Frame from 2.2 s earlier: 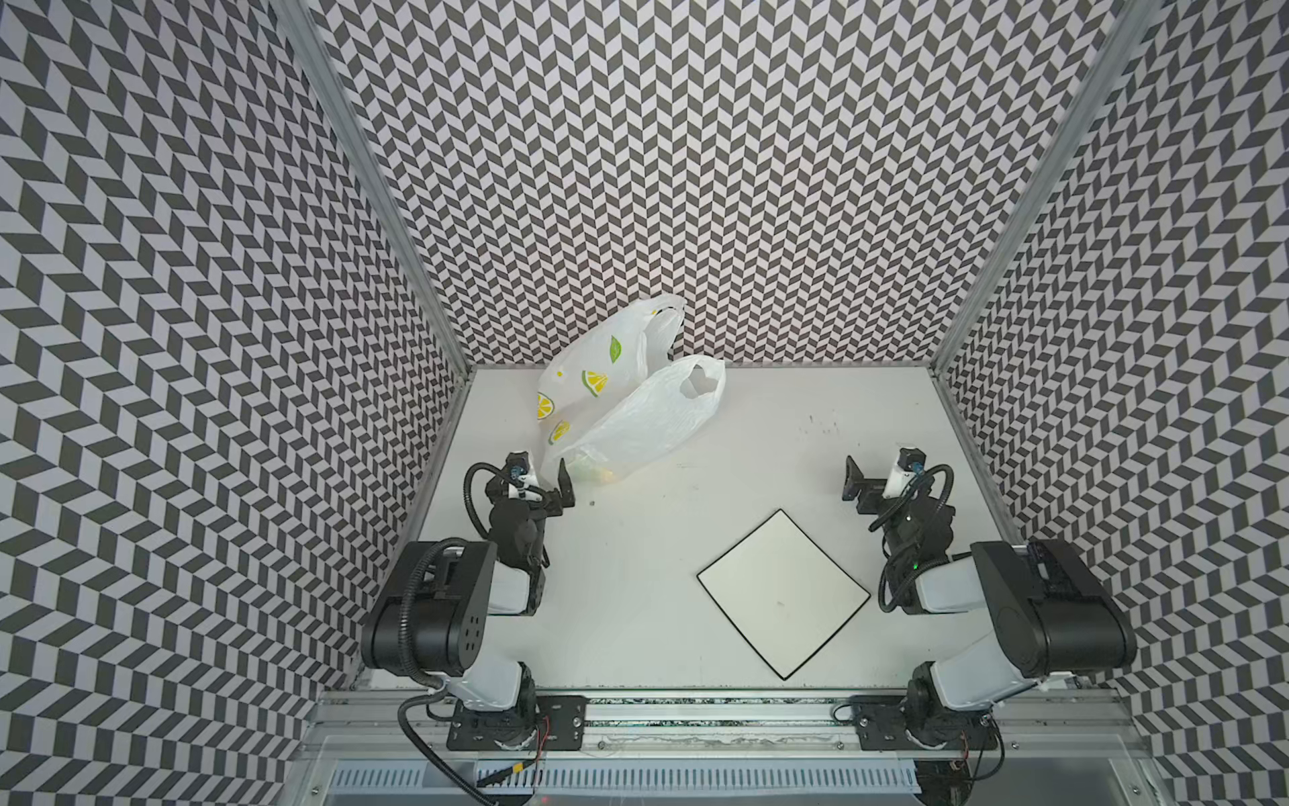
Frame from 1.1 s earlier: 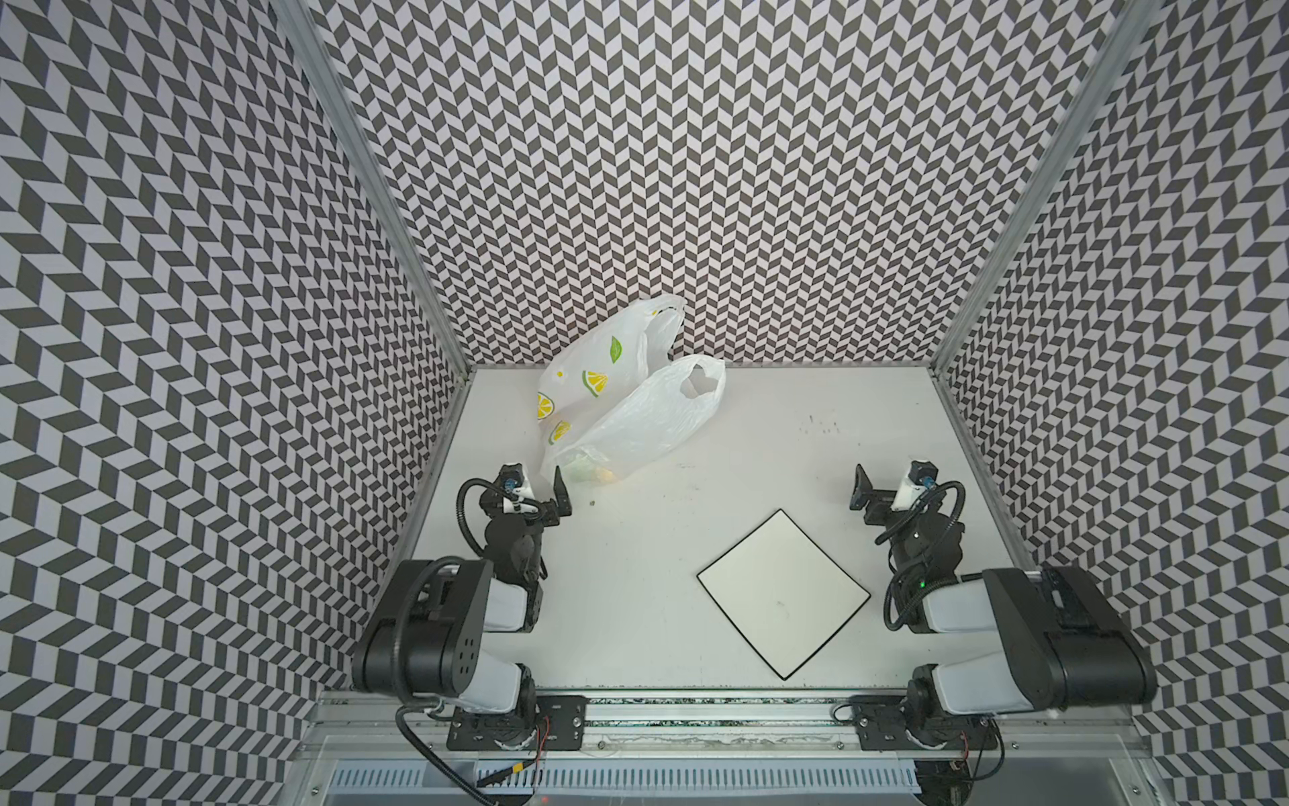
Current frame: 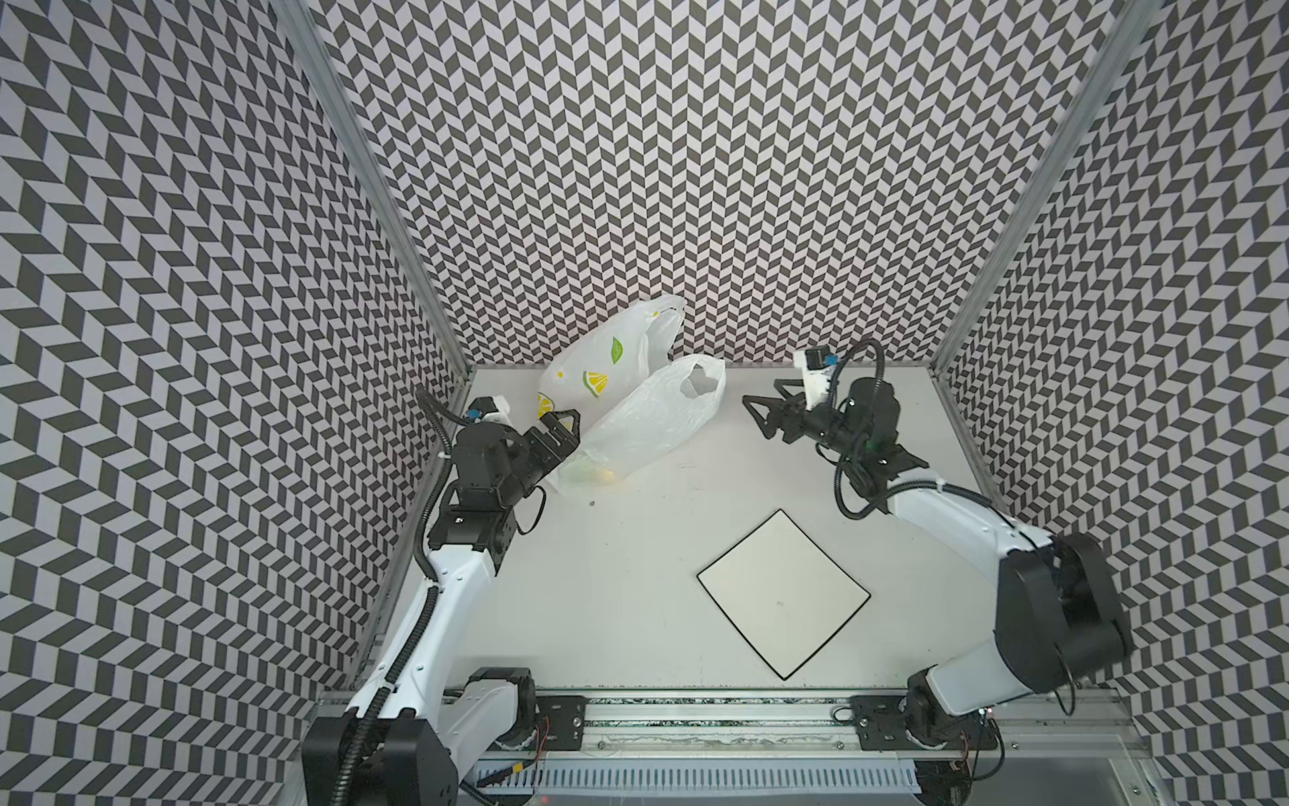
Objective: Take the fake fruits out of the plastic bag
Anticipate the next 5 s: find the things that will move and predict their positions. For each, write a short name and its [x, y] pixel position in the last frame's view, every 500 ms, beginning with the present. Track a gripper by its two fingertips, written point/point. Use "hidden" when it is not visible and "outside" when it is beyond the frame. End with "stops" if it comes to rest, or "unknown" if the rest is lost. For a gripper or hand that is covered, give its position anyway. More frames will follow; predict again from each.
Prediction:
white plastic bag with lemon print: [626, 397] [625, 397] [625, 395] [638, 403] [654, 421] [652, 429] [651, 437] [649, 435] [645, 430] stops
robot's left gripper: [546, 442]/[577, 413] [586, 458]/[609, 426] [597, 446]/[616, 411] [609, 477]/[622, 428] [579, 504]/[596, 448] [587, 487]/[606, 462] [593, 473]/[593, 473] [600, 485]/[600, 485] [593, 488]/[595, 487] [510, 464]/[566, 440] [592, 390]/[648, 391]
robot's right gripper: [744, 400]/[772, 384] [708, 386]/[722, 381] [710, 390]/[710, 390] [645, 456]/[645, 456] [625, 494]/[625, 494] [608, 521]/[608, 521] [650, 527]/[672, 493] [728, 474]/[754, 488] [687, 459]/[693, 464] [674, 431]/[674, 431] [672, 428]/[672, 428]

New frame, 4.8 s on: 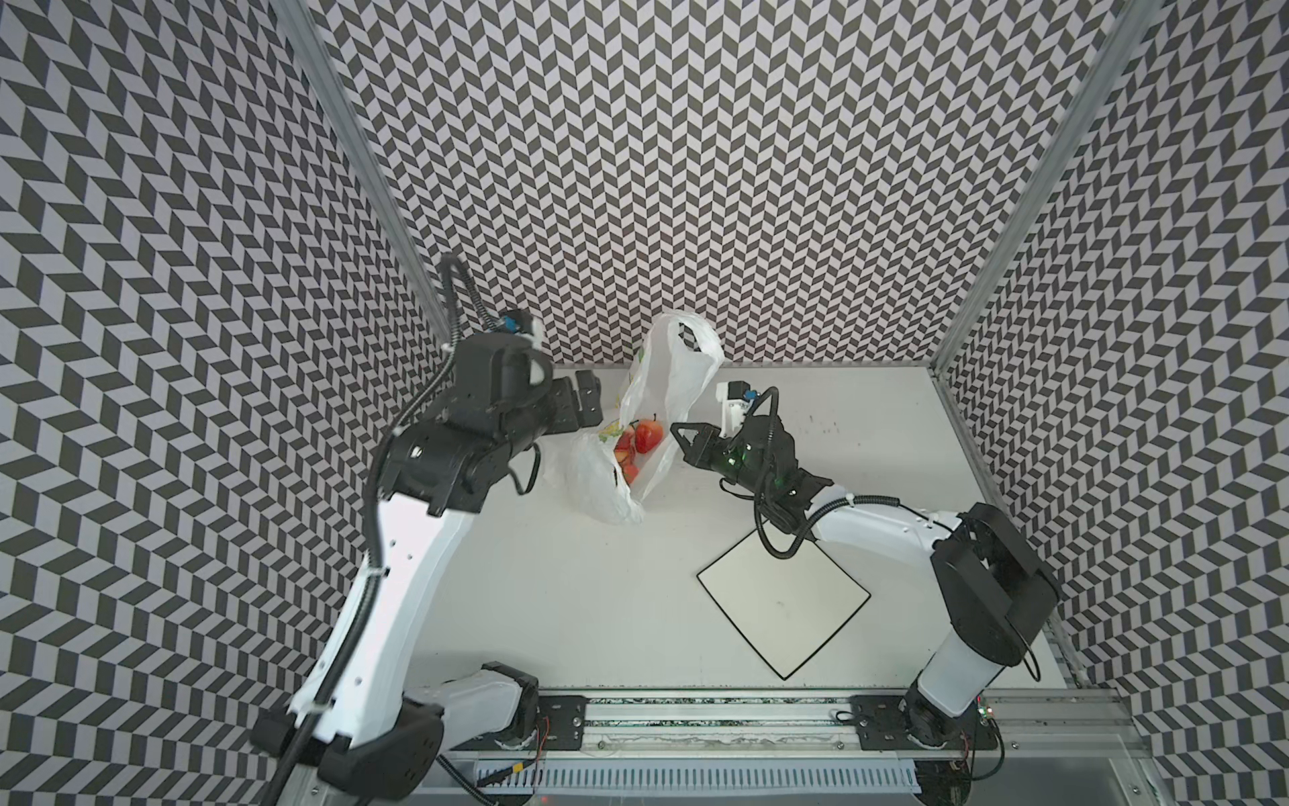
white plastic bag with lemon print: [641, 425] [646, 430] [651, 441] [664, 453] [672, 458] [671, 463] [673, 473] [676, 490] stops
yellow lemon with leafy stem: hidden hidden hidden [616, 484] hidden hidden [630, 510] hidden hidden hidden hidden
small red cherry with stem: [628, 472] hidden [637, 478] [639, 482] [641, 482] [641, 485] [648, 493] hidden hidden hidden hidden
red strawberry with green top: [624, 445] [629, 449] [626, 454] [628, 461] hidden hidden [637, 476] hidden hidden hidden hidden
robot's left gripper: [538, 393]/[599, 385] [610, 410]/[663, 417] [618, 397]/[618, 397] [619, 441]/[619, 441] [630, 433]/[630, 433] [628, 432]/[628, 432] [632, 459]/[632, 459] [644, 509]/[644, 509] stops
robot's right gripper: [673, 427]/[673, 427] [673, 432]/[673, 432] [686, 446]/[686, 446] [720, 490]/[741, 488] [728, 504]/[739, 491] [673, 482]/[682, 469] [656, 478]/[677, 473] [638, 473]/[663, 481] [640, 482]/[665, 489] [642, 482]/[654, 485] [635, 482]/[647, 485]

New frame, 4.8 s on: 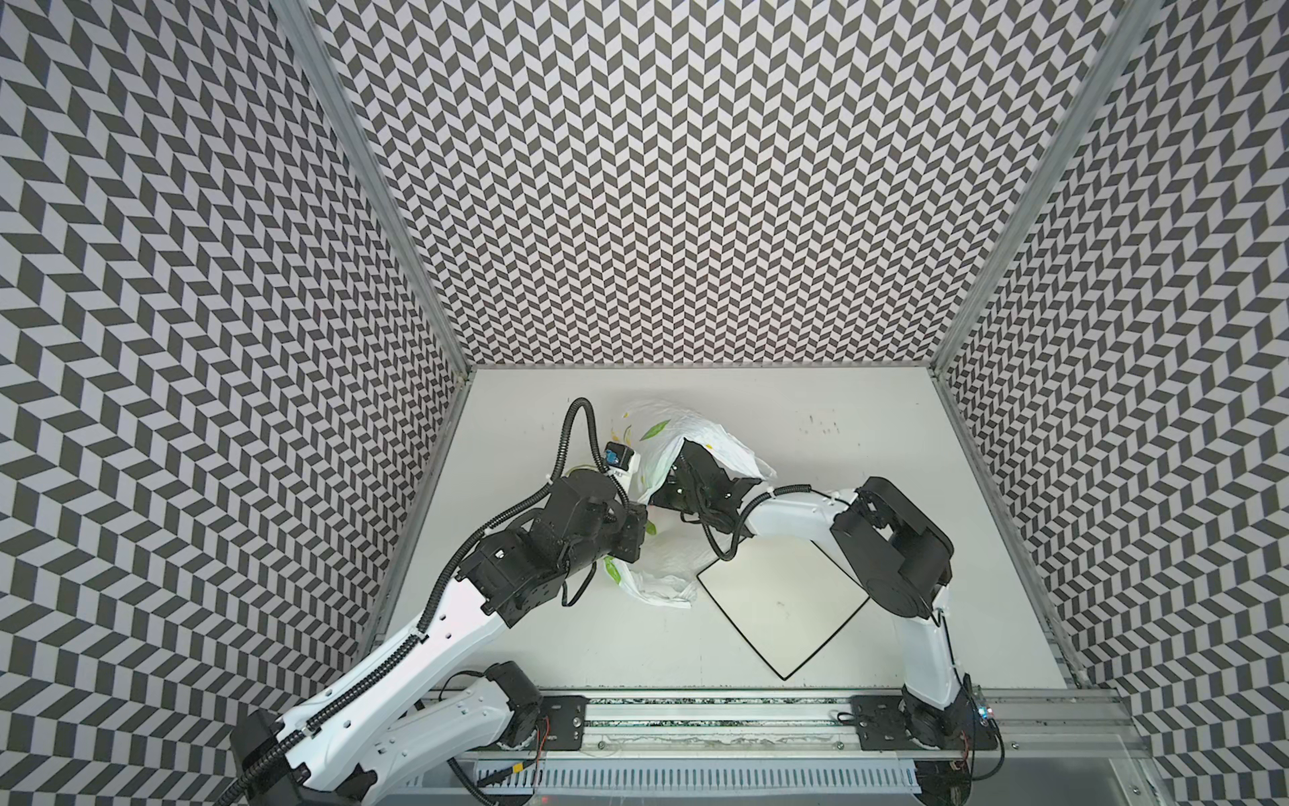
yellow lemon with leafy stem: hidden hidden hidden [653, 525] [701, 520] [767, 526] [793, 544] stops
robot's left gripper: [644, 508]/[644, 508] [644, 501]/[644, 501] [640, 484]/[640, 484] [636, 464]/[636, 464] stops
robot's right gripper: [639, 483]/[652, 486] [637, 485]/[639, 486] [645, 489]/[646, 489] [654, 503]/[654, 503] [701, 478]/[702, 478] [809, 474]/[809, 474] [807, 502]/[807, 502] [790, 499]/[795, 500] [804, 477]/[834, 485] [783, 488]/[798, 480] [702, 525]/[712, 512]

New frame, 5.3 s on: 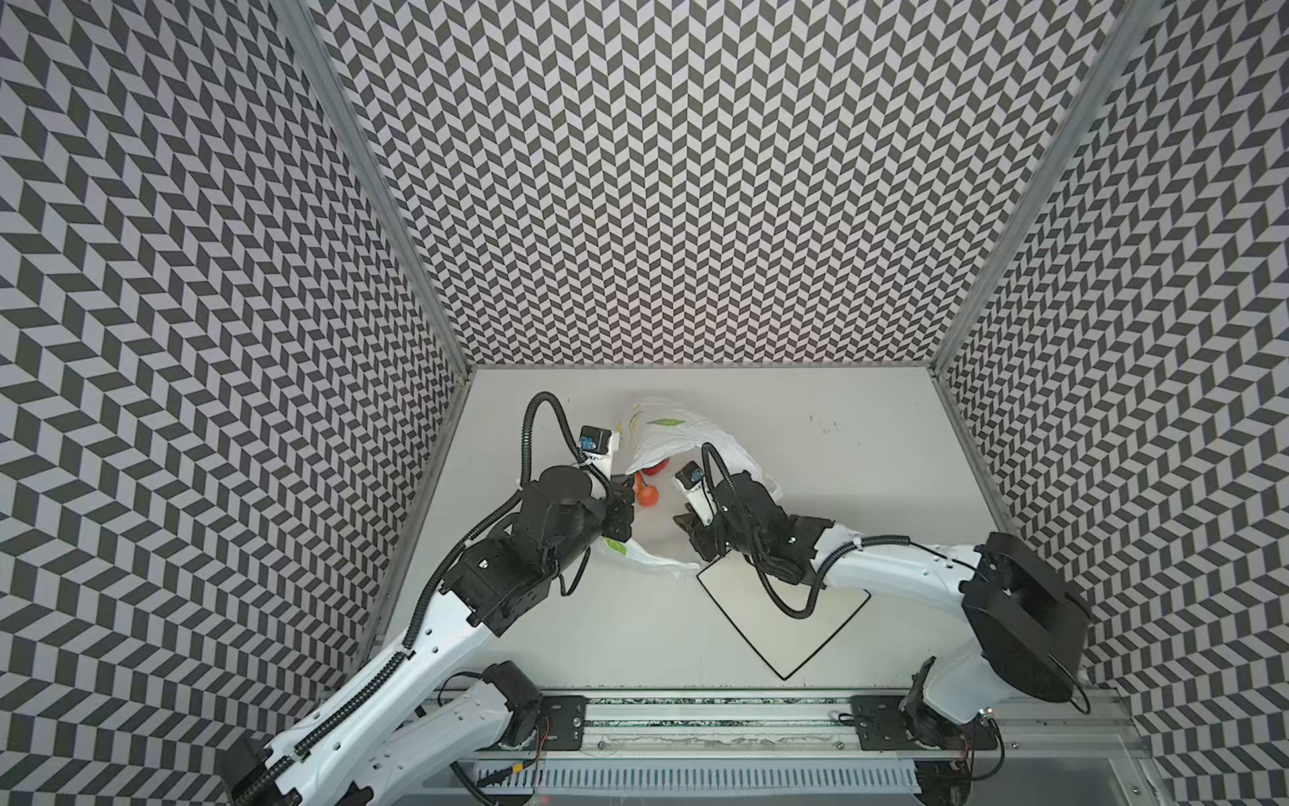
small red cherry with stem: [648, 494] [648, 494] hidden hidden hidden [654, 501] [672, 520] [710, 526] [779, 548] hidden hidden
robot's left gripper: [632, 477]/[632, 477] [631, 497]/[631, 497] [635, 504]/[635, 504] [636, 506]/[636, 506] [635, 501]/[635, 501] [632, 493]/[632, 493] stops
robot's right gripper: [676, 518]/[685, 508] [648, 504]/[673, 499] [644, 485]/[669, 490] [633, 481]/[656, 486] [632, 484]/[645, 485] [640, 488]/[653, 486] [657, 523]/[666, 512] [694, 528]/[703, 513] [787, 548]/[802, 546] [835, 568]/[852, 573] [812, 561]/[832, 565]

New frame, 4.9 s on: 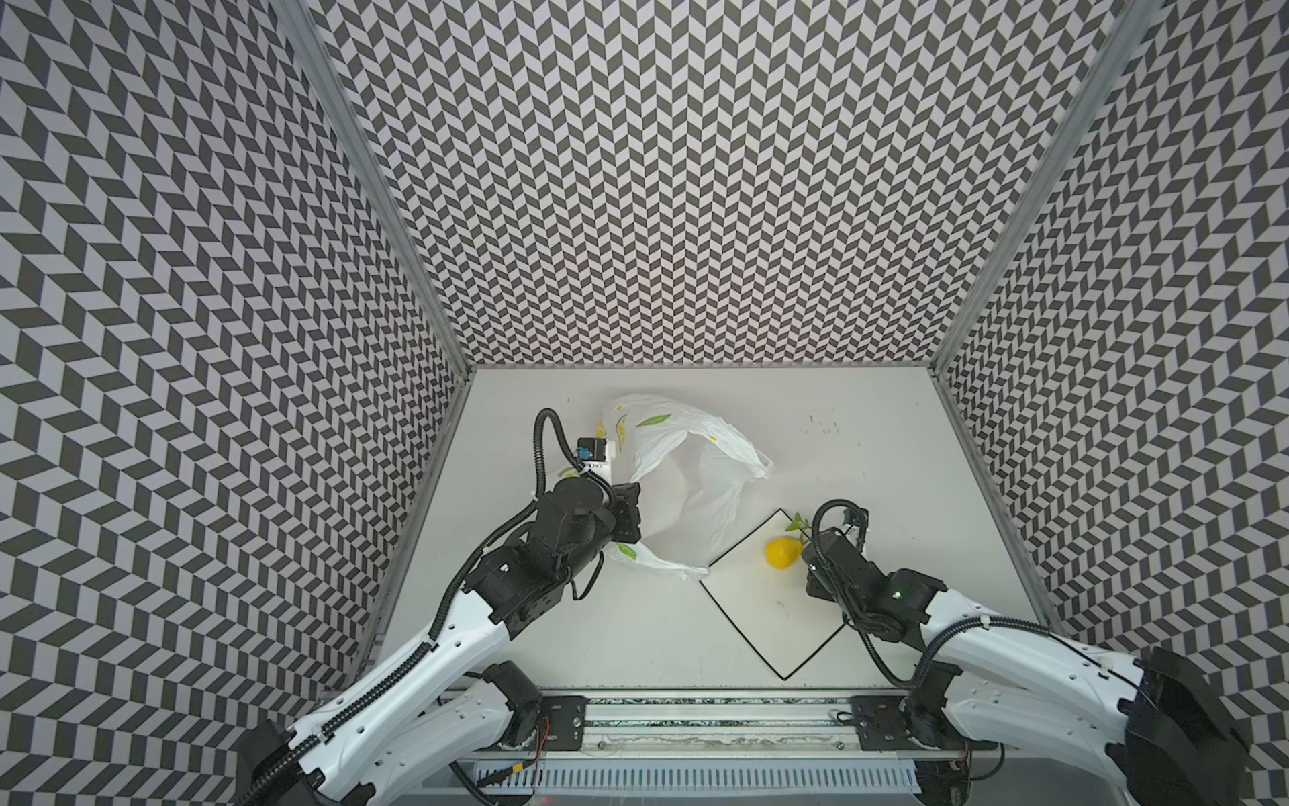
robot's left gripper: [638, 486]/[638, 486] [637, 488]/[637, 488] [638, 488]/[638, 488] [637, 489]/[637, 489] [636, 487]/[636, 487] [636, 480]/[636, 480] [626, 507]/[626, 507] [625, 521]/[625, 521] [625, 520]/[625, 520] [627, 519]/[627, 519] [633, 509]/[633, 509]
robot's right gripper: [817, 562]/[835, 566] [800, 558]/[832, 564] [817, 523]/[849, 531] [741, 528]/[757, 509] [681, 513]/[694, 495] [647, 516]/[663, 501] [638, 523]/[658, 522] [622, 493]/[643, 503] [607, 478]/[627, 495] [601, 466]/[618, 486] [602, 463]/[614, 479]

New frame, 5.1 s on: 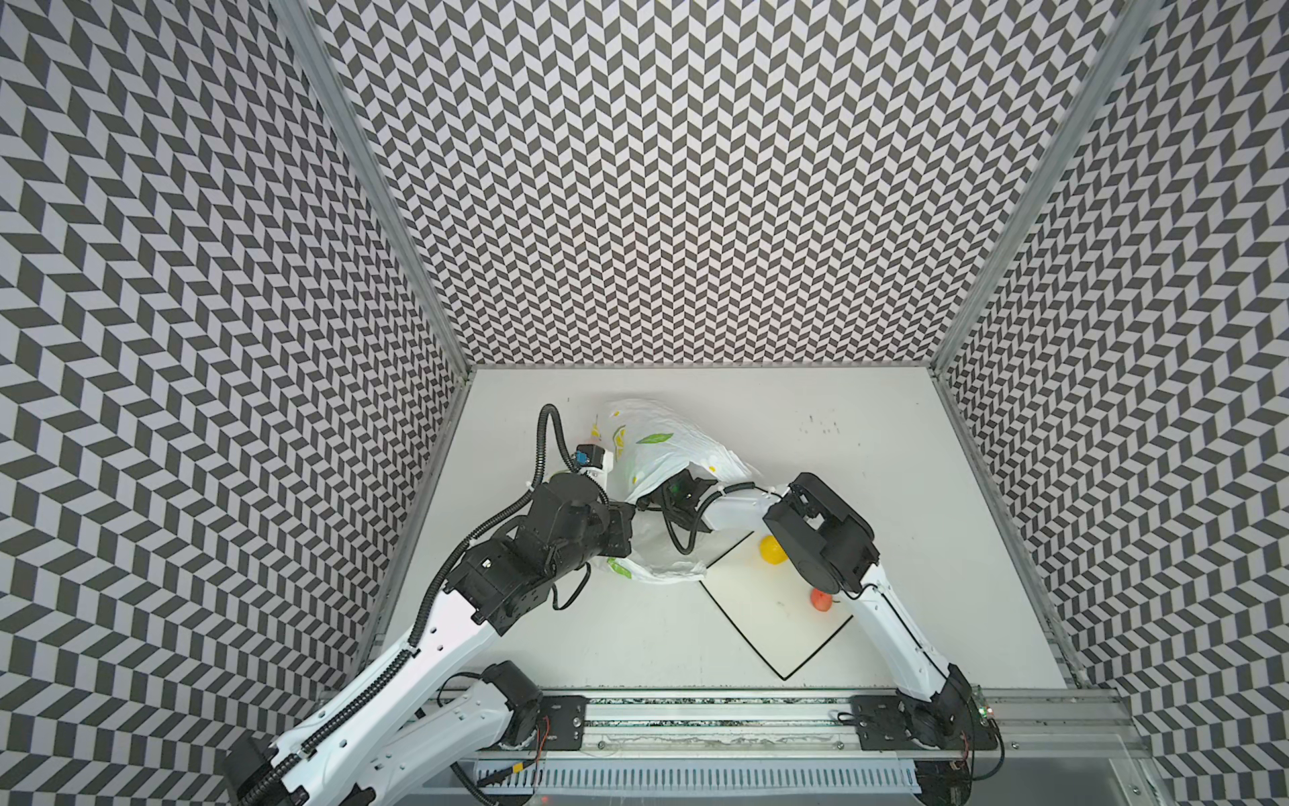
red strawberry with green top: hidden hidden hidden [651, 514] [672, 542] [694, 567] [735, 584] [780, 597] [793, 612] stops
robot's right gripper: [604, 465]/[614, 478] [610, 474]/[619, 482] [631, 494]/[642, 499] [651, 514]/[662, 512] [675, 547]/[684, 538] [694, 574]/[699, 559] [742, 589]/[750, 579] [787, 601]/[800, 601] [794, 615]/[810, 617] [799, 587]/[836, 594] [743, 559]/[759, 543]

